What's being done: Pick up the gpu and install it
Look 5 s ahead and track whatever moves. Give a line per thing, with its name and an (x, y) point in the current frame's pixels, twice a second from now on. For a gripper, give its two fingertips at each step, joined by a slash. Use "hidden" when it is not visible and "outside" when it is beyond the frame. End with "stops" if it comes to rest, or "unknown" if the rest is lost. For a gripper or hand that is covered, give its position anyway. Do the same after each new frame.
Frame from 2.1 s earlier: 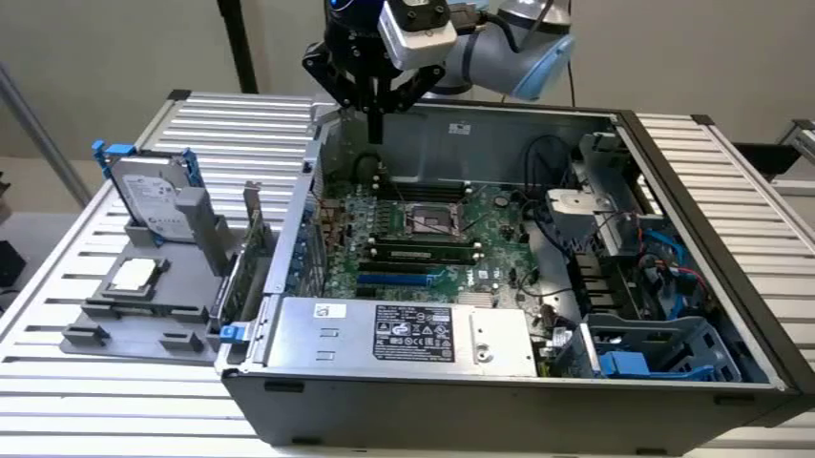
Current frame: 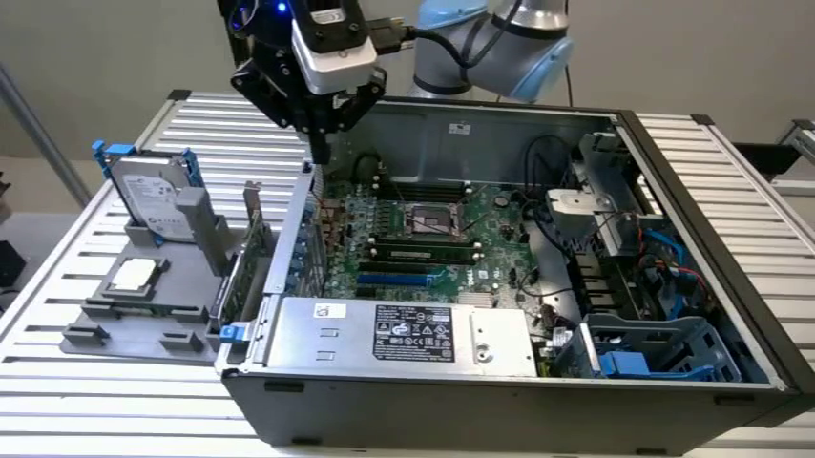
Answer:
gripper: (322, 159)/(322, 159) (298, 164)/(298, 164) (274, 168)/(274, 168) (250, 172)/(250, 172) (228, 178)/(228, 178) (216, 182)/(216, 182) (216, 182)/(216, 182) (216, 182)/(216, 182) (256, 174)/(168, 170) stops

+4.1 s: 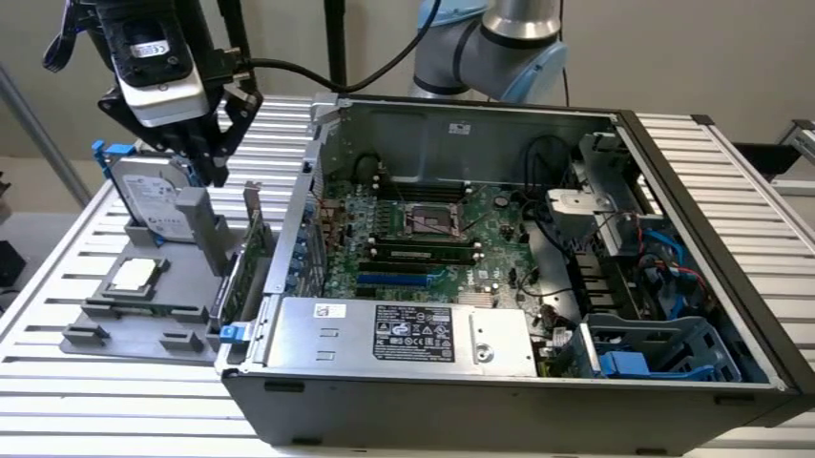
gripper: (256, 174)/(168, 170) (256, 174)/(168, 170) (256, 177)/(169, 173) (255, 184)/(169, 180) (256, 191)/(171, 187) (257, 198)/(174, 194) (259, 205)/(177, 201) (260, 211)/(180, 207) (262, 217)/(182, 213) (264, 223)/(185, 219) (265, 229)/(188, 225)

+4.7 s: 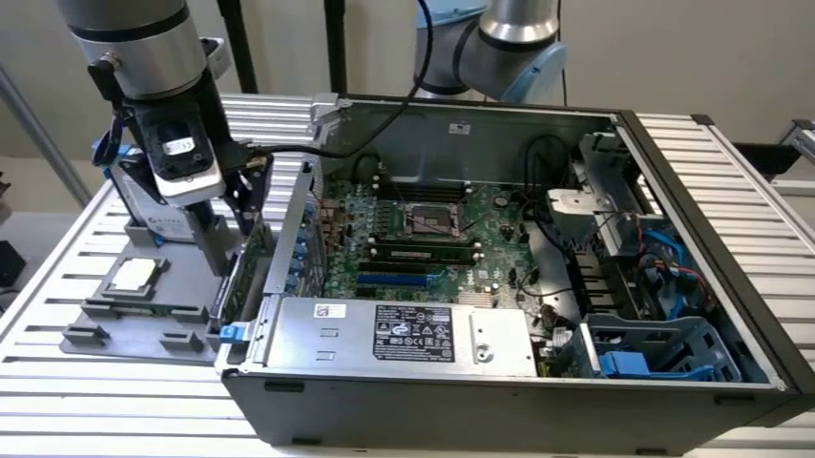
gripper: (264, 226)/(186, 222) (266, 232)/(189, 228) (266, 239)/(190, 235) (267, 247)/(191, 243) (267, 254)/(193, 250) (268, 260)/(194, 256) stops

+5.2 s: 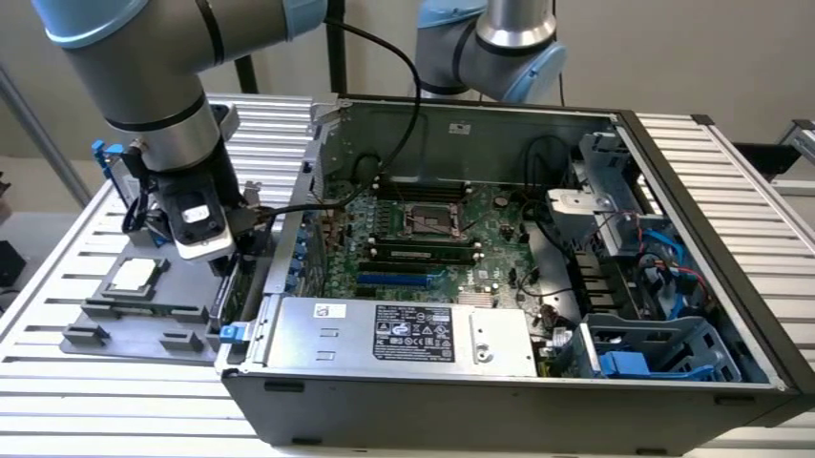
graphics card: (242, 267) (242, 267) (241, 267) (239, 267) (239, 267) (237, 266) (236, 265) (234, 263) (233, 262) (231, 260) (226, 253)
gripper: (269, 266)/(198, 261) (270, 266)/(199, 261) (270, 265)/(199, 260) (238, 269)/(238, 269) (238, 269)/(238, 269) (235, 269)/(235, 269) (231, 269)/(231, 269) (230, 269)/(230, 269) (229, 268)/(229, 268) (227, 263)/(227, 263) (222, 251)/(222, 251)

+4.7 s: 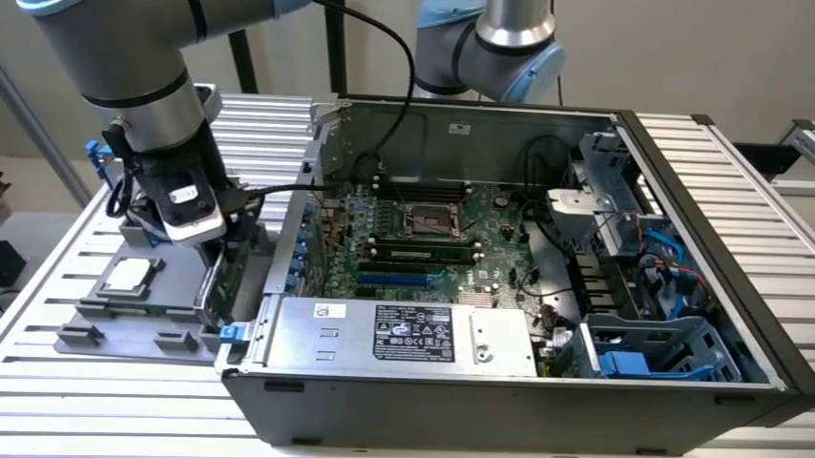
graphics card: (230, 260) (223, 249) (217, 239) (213, 227) (212, 214) (220, 200) (231, 186) (242, 172) (260, 153) (281, 144) (303, 141)
gripper: (225, 259)/(225, 259) (220, 246)/(220, 246) (214, 232)/(214, 232) (209, 218)/(209, 218) (209, 202)/(209, 202) (213, 185)/(213, 185) (225, 167)/(225, 167) (240, 147)/(240, 147) (260, 127)/(260, 127) (283, 113)/(283, 113) (309, 113)/(309, 113)

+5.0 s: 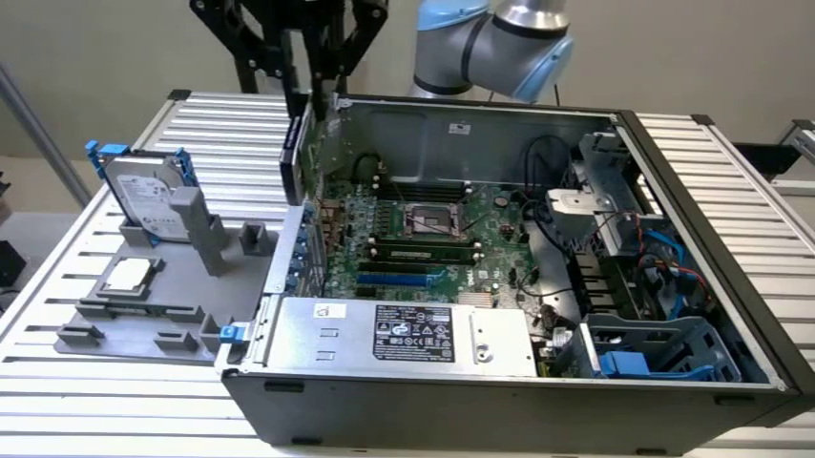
graphics card: (303, 141) (329, 146) (357, 151) (387, 157) (414, 160) (432, 165) (437, 167) stops
gripper: (309, 113)/(309, 113) (337, 117)/(337, 117) (364, 125)/(364, 125) (390, 131)/(390, 131) (414, 136)/(414, 136) (434, 142)/(434, 142) stops

